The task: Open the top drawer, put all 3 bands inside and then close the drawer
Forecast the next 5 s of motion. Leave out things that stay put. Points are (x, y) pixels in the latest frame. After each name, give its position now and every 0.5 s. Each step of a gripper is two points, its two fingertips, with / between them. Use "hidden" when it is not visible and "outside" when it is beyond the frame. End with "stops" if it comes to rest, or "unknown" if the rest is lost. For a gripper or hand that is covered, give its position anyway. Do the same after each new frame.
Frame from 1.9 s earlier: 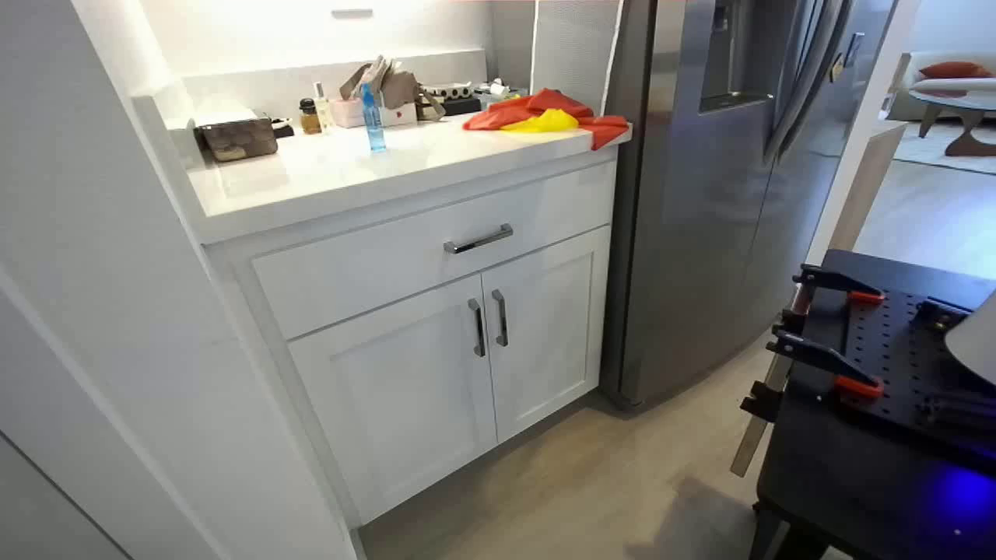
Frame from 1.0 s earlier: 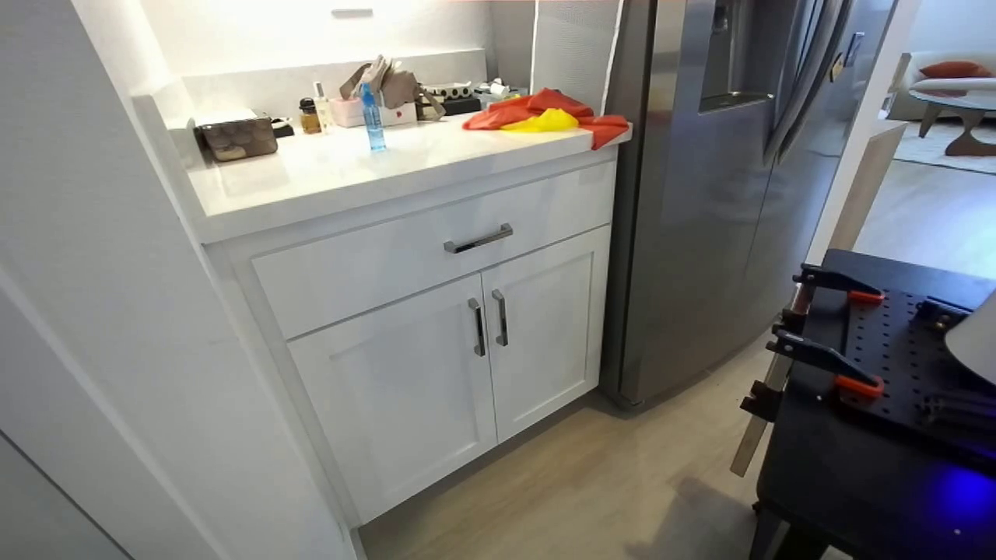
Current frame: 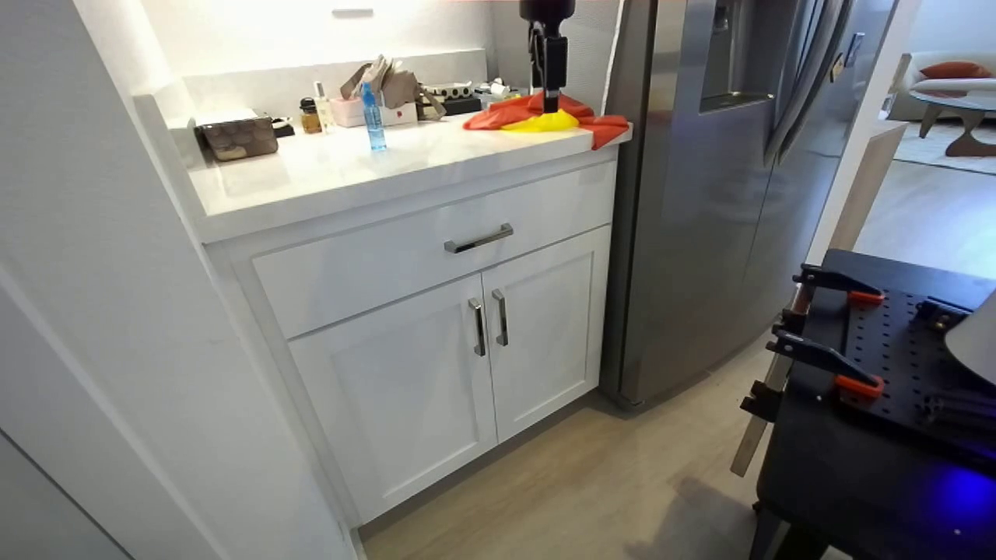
gripper: (537, 89)/(548, 113) (523, 139)/(537, 164) (501, 157)/(518, 185) (490, 166)/(506, 200) (508, 186)/(523, 222) (525, 208)/(545, 244) (527, 221)/(547, 257) (510, 223)/(529, 261) (502, 232)/(520, 271) (494, 230)/(510, 269) (493, 233)/(504, 261)

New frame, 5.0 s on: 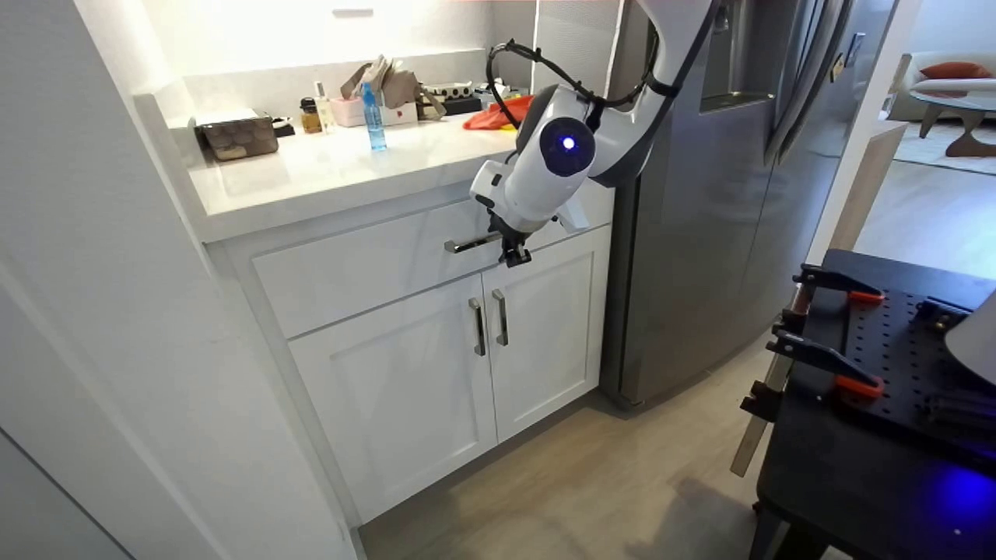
gripper: (493, 233)/(504, 261) (492, 236)/(495, 244) (492, 236)/(495, 243) (495, 235)/(498, 242) (537, 283)/(541, 288) (524, 258)/(532, 270) (493, 217)/(515, 246) (495, 223)/(519, 254) (489, 233)/(511, 264) (490, 243)/(510, 270) (489, 243)/(496, 254)

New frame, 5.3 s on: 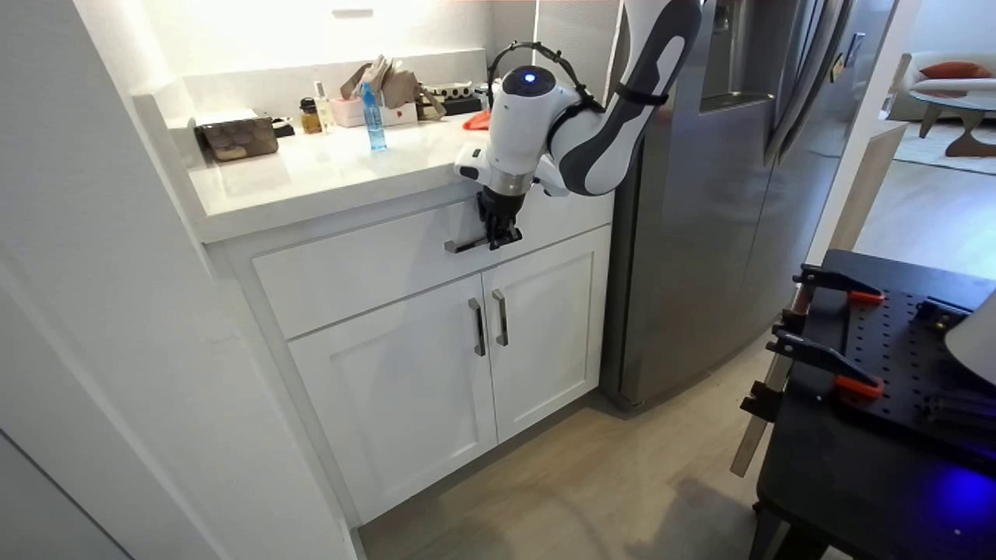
white drawer with metal handle: (451, 244) (454, 248) (456, 250) (461, 257) (469, 269) (482, 285) (487, 290) stops
gripper: (490, 243)/(494, 248) (493, 243)/(496, 248) (499, 246)/(503, 251) (512, 255)/(517, 260) (542, 272)/(547, 277) (585, 292)/(592, 298) (621, 289)/(627, 295) (619, 268)/(642, 292) (620, 228)/(661, 256) (597, 70)/(626, 91) outside/(585, 16)

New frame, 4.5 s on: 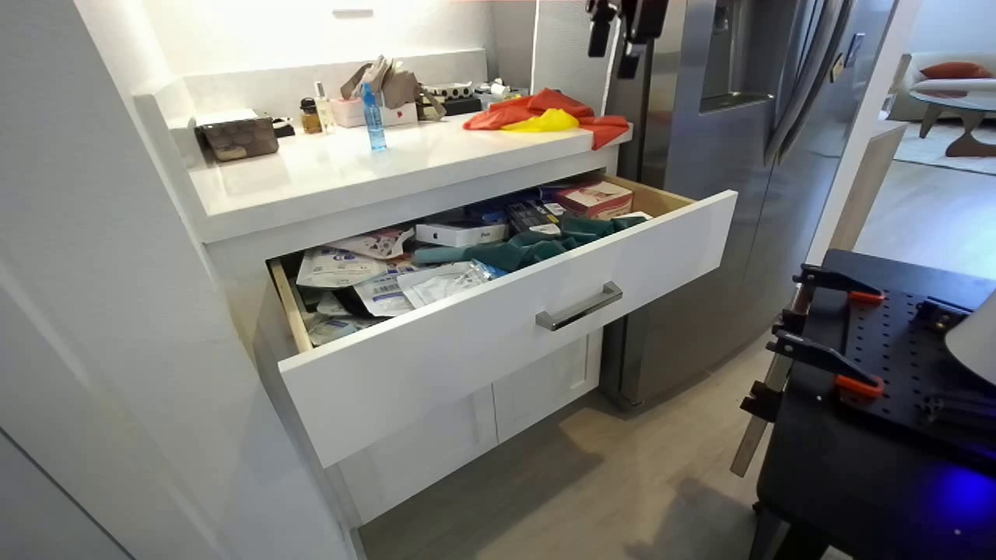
gripper: (595, 61)/(623, 81) outside/(582, 16) (522, 11)/(523, 32) (509, 25)/(504, 45) (530, 41)/(523, 59) (544, 73)/(536, 89) (552, 94)/(543, 109) (551, 107)/(546, 116) (548, 115)/(547, 115) (542, 113)/(542, 114) (548, 101)/(548, 101)

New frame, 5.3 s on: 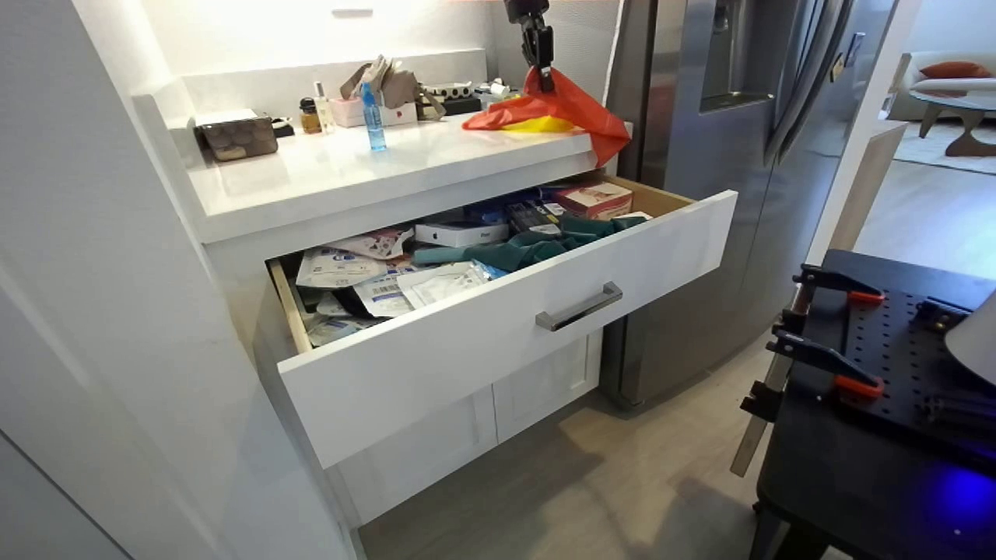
red resistance band: (559, 110) (551, 134) (559, 143) (556, 167) (541, 187) (520, 194) (507, 219) stops
gripper: (547, 92)/(547, 92) (551, 83)/(552, 83) (563, 85)/(563, 85) (566, 123)/(567, 123) (516, 169)/(517, 170) (473, 167)/(476, 169) (454, 159)/(475, 173) (460, 101)/(484, 122) (485, 64)/(495, 84) (486, 74)/(486, 93) (494, 79)/(489, 97)

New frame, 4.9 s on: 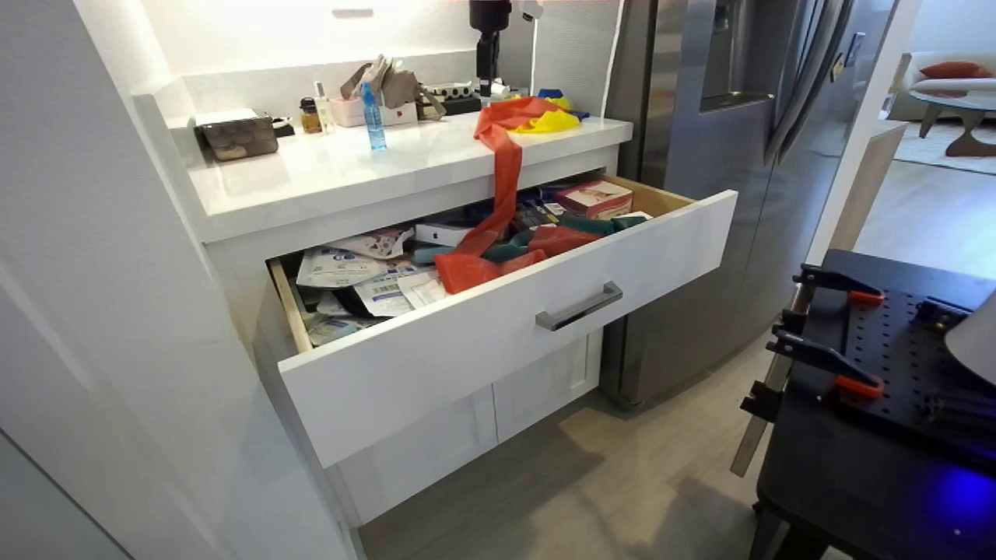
yellow resistance band: (545, 121) (545, 121) (545, 121) (548, 121) (550, 118) (552, 115) (555, 112) (566, 116) (573, 128) (565, 150) (542, 178)
gripper: (491, 78)/(486, 96) (520, 89)/(514, 104) (545, 102)/(538, 117) (558, 120)/(552, 132) (551, 124)/(549, 128) (540, 108)/(540, 108) (558, 95)/(558, 95) (570, 97)/(571, 97) (579, 107)/(579, 107) (572, 135)/(572, 135) (515, 142)/(516, 143)

